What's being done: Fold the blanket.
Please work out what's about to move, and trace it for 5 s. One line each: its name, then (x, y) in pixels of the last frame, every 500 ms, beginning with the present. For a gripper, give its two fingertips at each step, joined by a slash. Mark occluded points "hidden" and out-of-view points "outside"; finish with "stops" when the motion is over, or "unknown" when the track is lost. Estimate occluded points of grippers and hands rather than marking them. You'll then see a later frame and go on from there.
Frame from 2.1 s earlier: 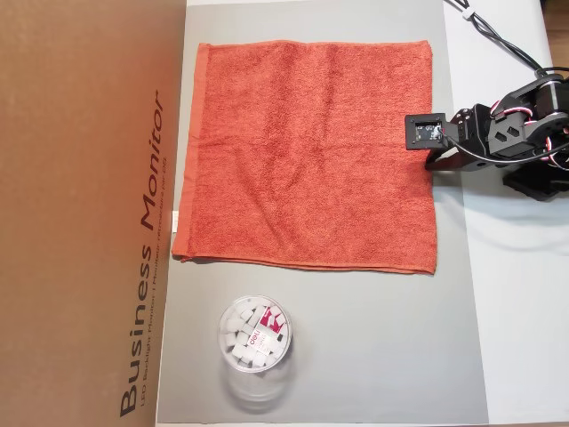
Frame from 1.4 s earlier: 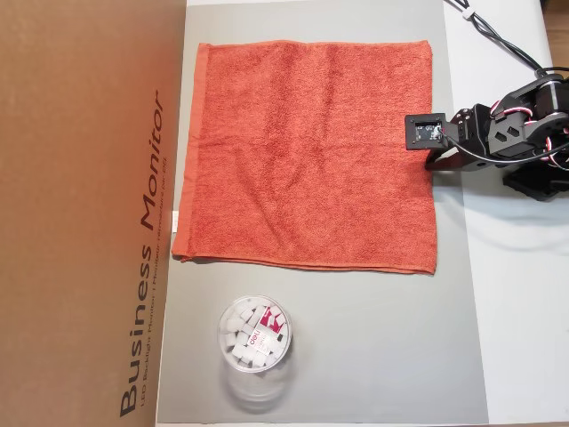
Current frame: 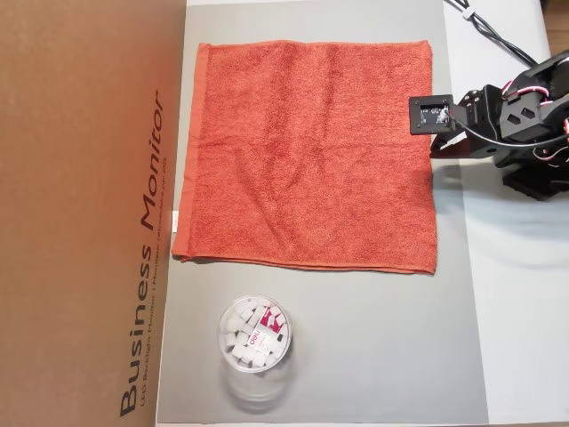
gripper: (431, 154)/(431, 154) (432, 140)/(432, 140) (447, 113)/(447, 113) (454, 65)/(454, 65) (470, 32)/(470, 32) (472, 18)/(481, 17) (474, 22)/(492, 23) (448, 11)/(466, 11) (442, 24)/(458, 23) (428, 36)/(443, 32) (420, 51)/(434, 47)

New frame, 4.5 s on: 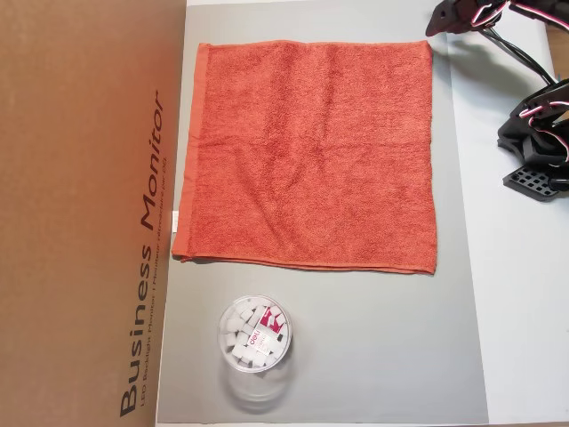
orange-red towel: (311, 156) (311, 156) (311, 156) (311, 156) (311, 156) (311, 156) (314, 157) (326, 144) (331, 135) (328, 129) (321, 127)
gripper: (428, 36)/(443, 32) (420, 51)/(434, 47) (418, 56)/(433, 51) (413, 58)/(428, 53) (412, 60)/(414, 60) (413, 58)/(414, 58) (424, 49)/(425, 49) (437, 20)/(438, 19) outside outside outside

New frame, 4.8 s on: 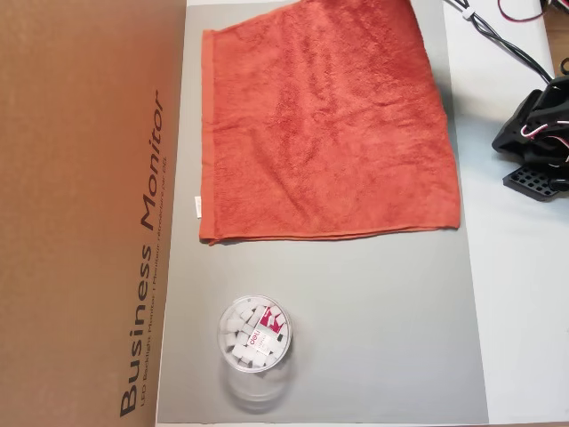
orange-red towel: (325, 124) (316, 132) (309, 141) (304, 150) (300, 158) (297, 162) (293, 164) (290, 165) (290, 167) stops
gripper: outside outside (302, 37)/(303, 37) (274, 62)/(275, 61) (254, 112)/(255, 111) (233, 143)/(233, 142) (220, 177)/(220, 175) (218, 203)/(217, 202) (226, 222)/(225, 220) (230, 231)/(224, 214) (238, 236)/(231, 220)

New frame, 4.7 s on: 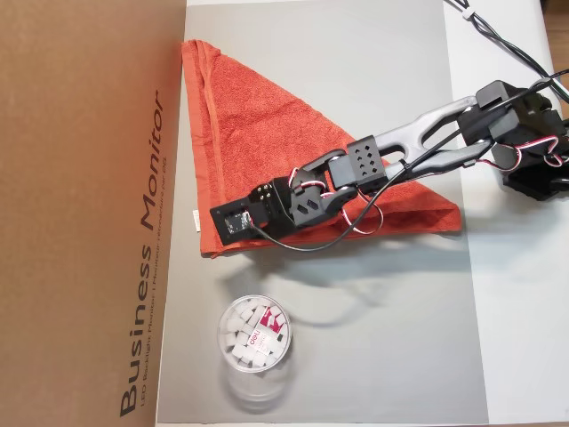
gripper: (235, 234)/(229, 218) (247, 227)/(240, 210) (287, 190)/(281, 171) (337, 158)/(328, 137) (393, 154)/(380, 139) (443, 180)/(425, 173) (407, 141)/(394, 129) (372, 133)/(372, 133) (351, 151)/(351, 151) (347, 174)/(347, 174) (342, 197)/(342, 197)

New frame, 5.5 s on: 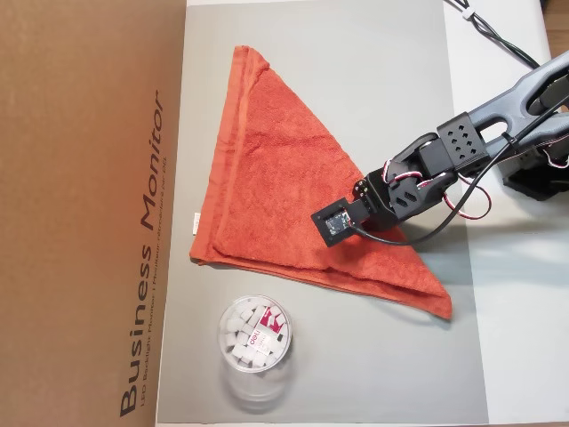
gripper: (353, 228)/(353, 228) (345, 216)/(345, 216) (355, 197)/(355, 197) (387, 209)/(387, 209) (432, 243)/(432, 243) (452, 264)/(437, 261) (464, 276)/(449, 275) (455, 281)/(441, 280) (452, 291)/(436, 290) (441, 296)/(426, 295) (441, 294)/(432, 294)

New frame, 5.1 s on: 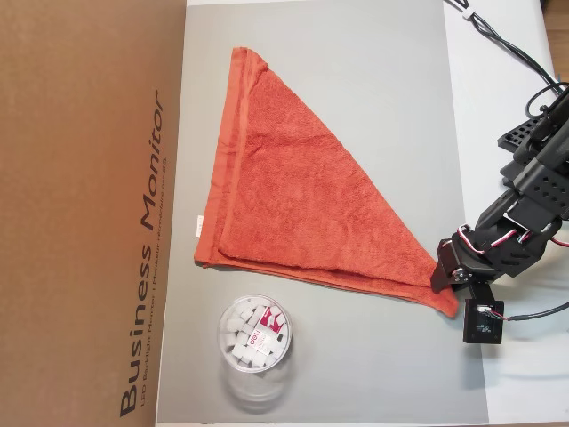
orange-red towel: (303, 201) (303, 201) (303, 199) (304, 197) (302, 194) (297, 187) (287, 177) (277, 166) (275, 152) (273, 131) (267, 116)
gripper: (441, 294)/(439, 294) (440, 293)/(439, 293) (441, 283)/(440, 283) (450, 278)/(450, 278) (434, 259)/(434, 259) (416, 231)/(415, 230) (393, 194)/(393, 193) (346, 135)/(346, 135) (310, 81)/(310, 80) (283, 24)/(283, 23) (279, 1)/outside

